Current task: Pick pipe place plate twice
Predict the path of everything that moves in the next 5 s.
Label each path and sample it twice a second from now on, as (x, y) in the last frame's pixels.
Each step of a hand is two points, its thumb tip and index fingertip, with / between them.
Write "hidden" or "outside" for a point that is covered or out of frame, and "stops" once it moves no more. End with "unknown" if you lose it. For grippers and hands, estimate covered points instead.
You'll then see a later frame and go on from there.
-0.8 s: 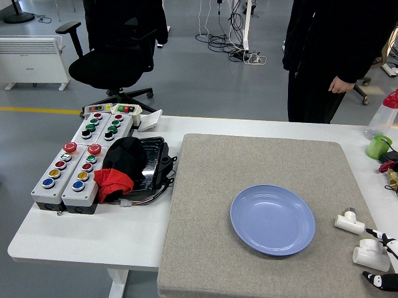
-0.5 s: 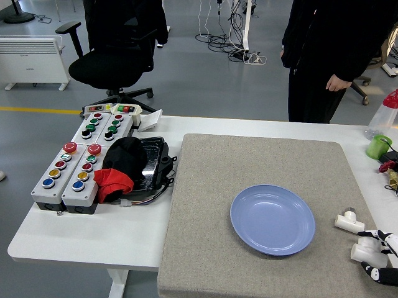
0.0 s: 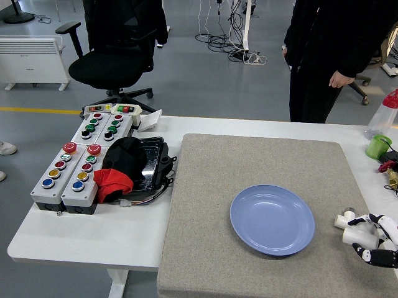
large white plastic pipe tee: (361, 235) (290, 217) (256, 213) (254, 219) stops
white pipe tee with metal thread: (349, 222) (349, 222) (349, 222) (349, 222) (349, 222) (349, 222) (348, 216) (323, 206) (297, 213) (289, 222) (289, 222)
white and black robot hand: (353, 245)/(348, 223) (283, 228)/(277, 210) (256, 219)/(253, 190) (278, 218)/(281, 170) (336, 222)/(343, 179) (338, 230)/(339, 195) (337, 225)/(334, 198) (313, 215)/(308, 191) (286, 219)/(283, 183) (311, 183)/(328, 145) outside
human hand on the left: (286, 55)/(285, 58) (296, 62)/(294, 61) (305, 65)/(303, 63) (312, 66)/(309, 64) (310, 64)/(307, 63) (307, 66)/(305, 64) (307, 66)/(305, 64) (308, 66)/(306, 64) (308, 67)/(306, 64) (286, 67)/(283, 65) (262, 69)/(259, 66)
human hand on the right: (330, 85)/(334, 87) (352, 92)/(356, 93) (369, 99)/(373, 100) (378, 105)/(382, 107) (372, 105)/(377, 106) (371, 106)/(376, 107) (372, 105)/(377, 106) (372, 105)/(377, 107) (369, 107)/(374, 108) (342, 99)/(347, 100) (319, 93)/(324, 94)

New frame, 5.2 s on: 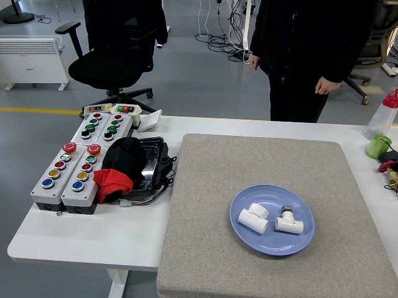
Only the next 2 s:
human hand on the left: (255, 70)/(252, 67) (243, 69)/(240, 67) (238, 71)/(236, 70) (264, 97)/(260, 100) (272, 132)/(265, 137)
human hand on the right: (315, 92)/(320, 94) (317, 112)/(321, 115) (334, 123)/(339, 126) (342, 122)/(346, 123) (338, 117)/(340, 117)

